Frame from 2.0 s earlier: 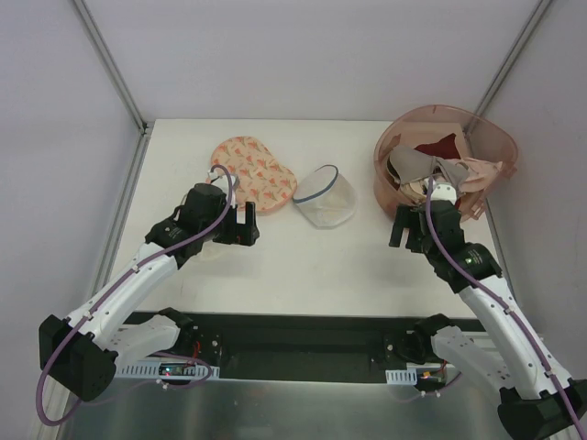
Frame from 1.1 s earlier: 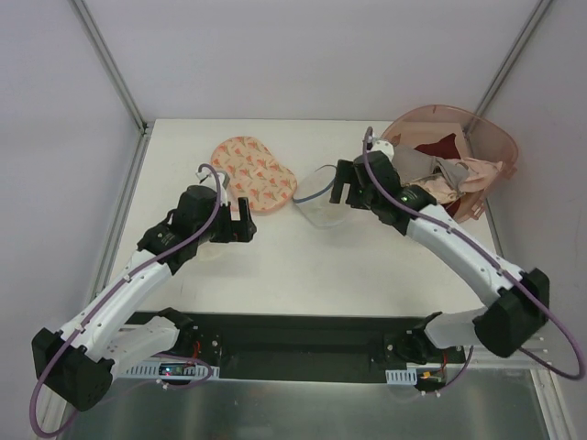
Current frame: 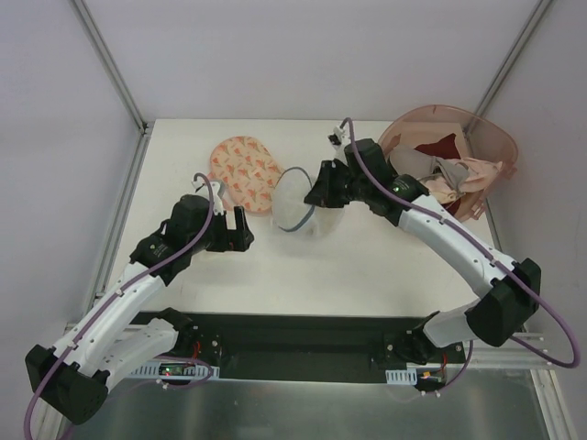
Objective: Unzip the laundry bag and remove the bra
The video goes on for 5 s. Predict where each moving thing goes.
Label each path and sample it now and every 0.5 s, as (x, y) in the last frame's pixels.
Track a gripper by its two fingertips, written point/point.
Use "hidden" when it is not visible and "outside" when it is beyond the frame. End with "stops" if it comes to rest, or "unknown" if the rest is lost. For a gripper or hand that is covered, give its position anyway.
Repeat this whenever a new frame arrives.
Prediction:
white mesh laundry bag with blue zipper: (308, 201) (302, 242) (300, 242) (290, 240) (302, 238) (316, 241) (318, 231) (287, 235) (281, 245) (282, 229) (283, 231)
robot's left gripper: (222, 233)/(253, 236) (220, 233)/(251, 236) (219, 235)/(250, 237) (216, 237)/(247, 239) (216, 237)/(247, 240) (217, 238)/(248, 241) (217, 240)/(248, 243) (215, 239)/(246, 245) (228, 234)/(250, 265) (241, 237)/(256, 273) (246, 225)/(261, 258)
robot's right gripper: (306, 199)/(309, 199) (308, 240)/(339, 234) (287, 260)/(310, 259) (286, 238)/(286, 238) (312, 240)/(340, 222) (324, 251)/(354, 254) (324, 242)/(324, 242) (291, 240)/(291, 240) (284, 235)/(284, 235) (288, 216)/(288, 216) (286, 213)/(286, 213)

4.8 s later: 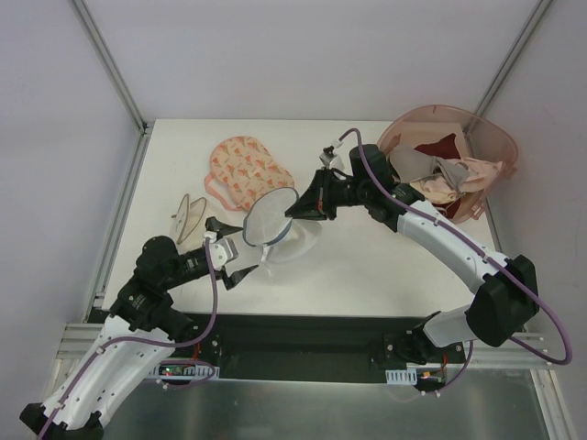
white mesh laundry bag with blue zipper: (281, 227) (288, 238) (290, 244) (282, 250) (275, 253) stops
robot's left gripper: (243, 228)/(259, 263) (256, 231)/(259, 238) (254, 230)/(255, 231) (249, 243)/(250, 243) (247, 251)/(248, 251) stops
robot's right gripper: (287, 214)/(287, 214) (285, 212)/(285, 212) (308, 213)/(331, 219) (293, 251)/(311, 244) (255, 242)/(269, 233) (244, 251)/(252, 244) (244, 242)/(251, 235) (245, 241)/(250, 236) (246, 241)/(251, 236) (251, 237)/(251, 237) (253, 239)/(253, 239)

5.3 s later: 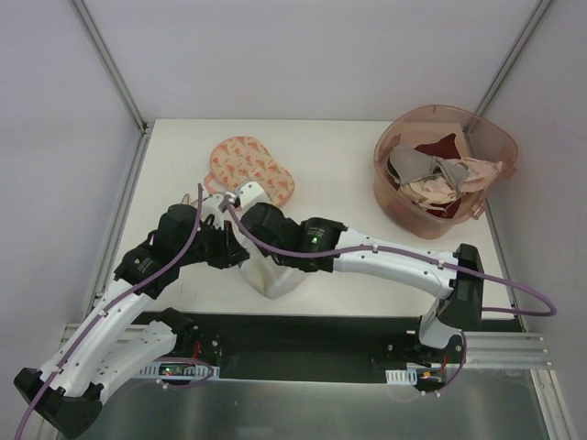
white mesh laundry bag with blue zipper: (274, 258) (277, 259) (290, 255) (304, 252) (306, 253) (306, 256) (305, 259) (306, 260) (306, 267) (305, 271) (309, 271)
robot's left gripper: (248, 253)/(249, 253) (248, 253)/(249, 253) (258, 244)/(259, 244) (259, 230)/(280, 245) (278, 230)/(295, 248) (292, 236)/(292, 236) (285, 232)/(285, 233) (284, 235)/(285, 236) (284, 241)/(285, 242) (288, 243)/(288, 243) (285, 218)/(296, 251)
robot's right gripper: (263, 230)/(263, 230) (281, 217)/(281, 217) (294, 218)/(294, 218) (302, 228)/(302, 228) (297, 230)/(297, 230) (306, 227)/(306, 227) (338, 224)/(338, 224) (323, 226)/(347, 223) (311, 247)/(333, 230) (310, 248)/(316, 241) (322, 236)/(322, 236)

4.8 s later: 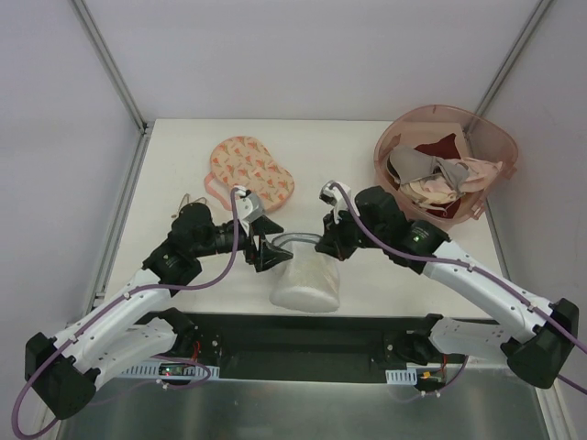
white mesh laundry bag with blue zipper: (305, 273) (314, 267) (315, 272) (318, 278) (318, 276) (327, 269) (323, 270) (324, 272) (328, 277) stops
robot's left gripper: (284, 228)/(293, 253) (294, 205)/(304, 241) (319, 231)/(321, 249) (320, 244)/(320, 245) (317, 243)/(317, 244) (314, 231)/(318, 262) (316, 235)/(321, 262) (323, 247)/(325, 255) (325, 250)/(326, 250) (322, 246)/(323, 247) (320, 247)/(321, 247)
robot's right gripper: (317, 247)/(317, 247) (326, 238)/(326, 238) (326, 244)/(326, 243) (344, 242)/(372, 231) (334, 273)/(349, 270) (335, 254)/(335, 254) (334, 258)/(334, 258) (332, 259)/(332, 259) (324, 260)/(341, 254) (334, 254)/(355, 246) (324, 242)/(336, 236)

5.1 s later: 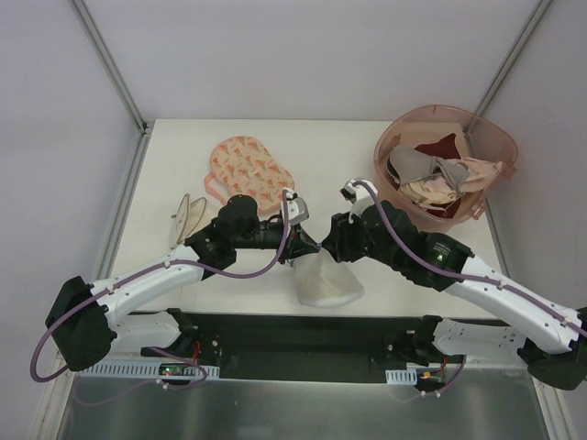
white mesh laundry bag with blue zipper: (327, 278) (327, 278) (326, 278) (325, 279) (316, 274) (309, 282) (307, 289) (305, 292) stops
robot's left gripper: (320, 247)/(321, 248) (320, 247)/(320, 248) (320, 248)/(320, 249) (320, 248)/(320, 249) (314, 246)/(314, 247) (311, 252)/(311, 253) (309, 258)/(309, 259) stops
robot's right gripper: (324, 242)/(335, 237) (321, 244)/(328, 241) (332, 235)/(332, 235) (322, 243)/(332, 239) (339, 234)/(349, 231) (314, 262)/(327, 251) (312, 259)/(317, 254) (312, 259)/(320, 252) (313, 258)/(319, 252) (315, 265)/(322, 258) (316, 261)/(317, 260)

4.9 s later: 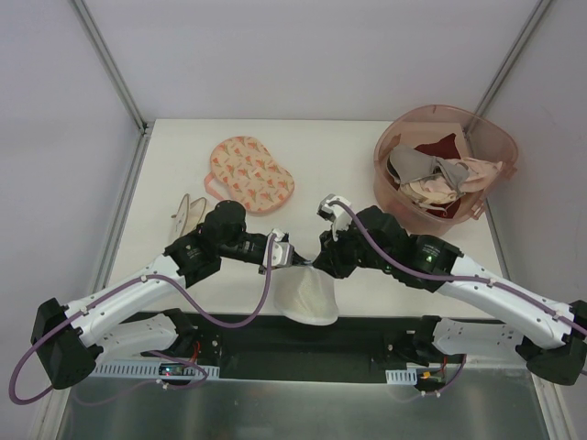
white mesh laundry bag with blue zipper: (305, 293) (307, 293) (306, 291) (303, 290) (300, 276) (307, 243) (311, 244) (312, 247) (314, 247) (308, 233) (306, 240)
yellow bra: hidden hidden hidden hidden hidden hidden hidden hidden hidden (317, 234) (319, 246)
robot's left gripper: (308, 262)/(308, 263) (309, 262)/(309, 263) (306, 260)/(306, 261) (303, 260)/(303, 261) (300, 252)/(300, 253) (305, 212)/(305, 213) (297, 200)/(323, 225) (286, 212)/(312, 233) (291, 225)/(296, 228) (280, 210)/(281, 211) (279, 220)/(280, 221)
robot's right gripper: (315, 263)/(317, 260) (323, 261)/(323, 261) (340, 263)/(340, 263) (339, 260)/(340, 260) (329, 262)/(353, 253) (387, 257)/(416, 256) (394, 266)/(424, 266) (390, 266)/(420, 266) (390, 267)/(420, 267) (352, 260)/(376, 256) (296, 245)/(318, 239)

